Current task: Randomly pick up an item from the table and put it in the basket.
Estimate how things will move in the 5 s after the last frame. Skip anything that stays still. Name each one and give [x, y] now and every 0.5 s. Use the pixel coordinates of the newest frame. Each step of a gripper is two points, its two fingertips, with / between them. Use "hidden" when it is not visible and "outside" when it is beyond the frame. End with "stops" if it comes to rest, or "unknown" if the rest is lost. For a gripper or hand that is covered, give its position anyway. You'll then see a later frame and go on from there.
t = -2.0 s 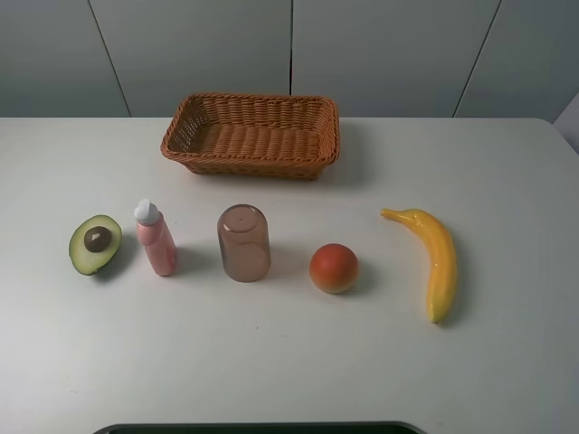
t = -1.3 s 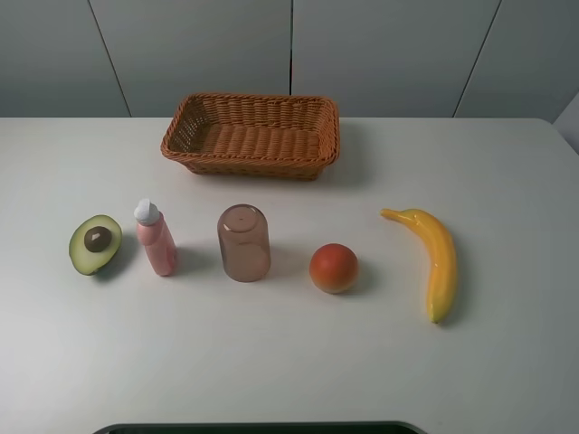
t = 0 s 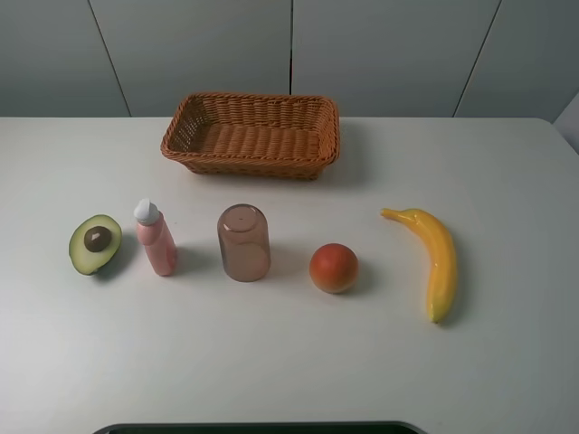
yellow banana: [435, 256] [435, 256] [435, 256] [435, 256] [434, 258] [433, 263] [434, 264] [440, 130] [356, 91] [283, 79] [257, 121]
black robot gripper: outside outside outside [416, 262]/[477, 253] [416, 271]/[466, 262] [429, 271]/[454, 263] [431, 272]/[456, 264] [437, 142]/[464, 132] [356, 103]/[376, 93] [283, 92]/[298, 83] [253, 130]/[267, 122]

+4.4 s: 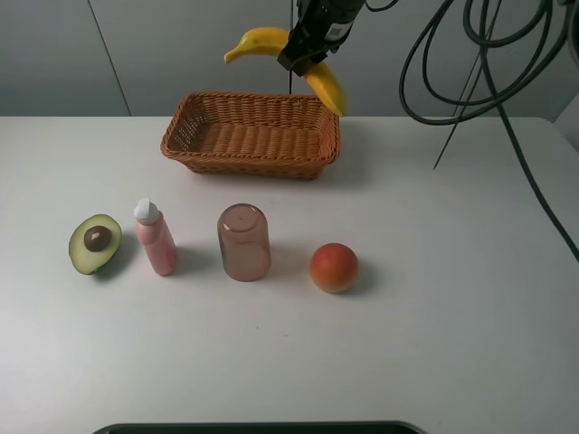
yellow banana: [295, 62] [258, 117] [255, 131] [258, 139] stops
black robot gripper: [298, 75]/[313, 65] [253, 130]/[267, 121] [254, 132]/[267, 124] [250, 137]/[266, 125] outside outside outside outside outside outside outside

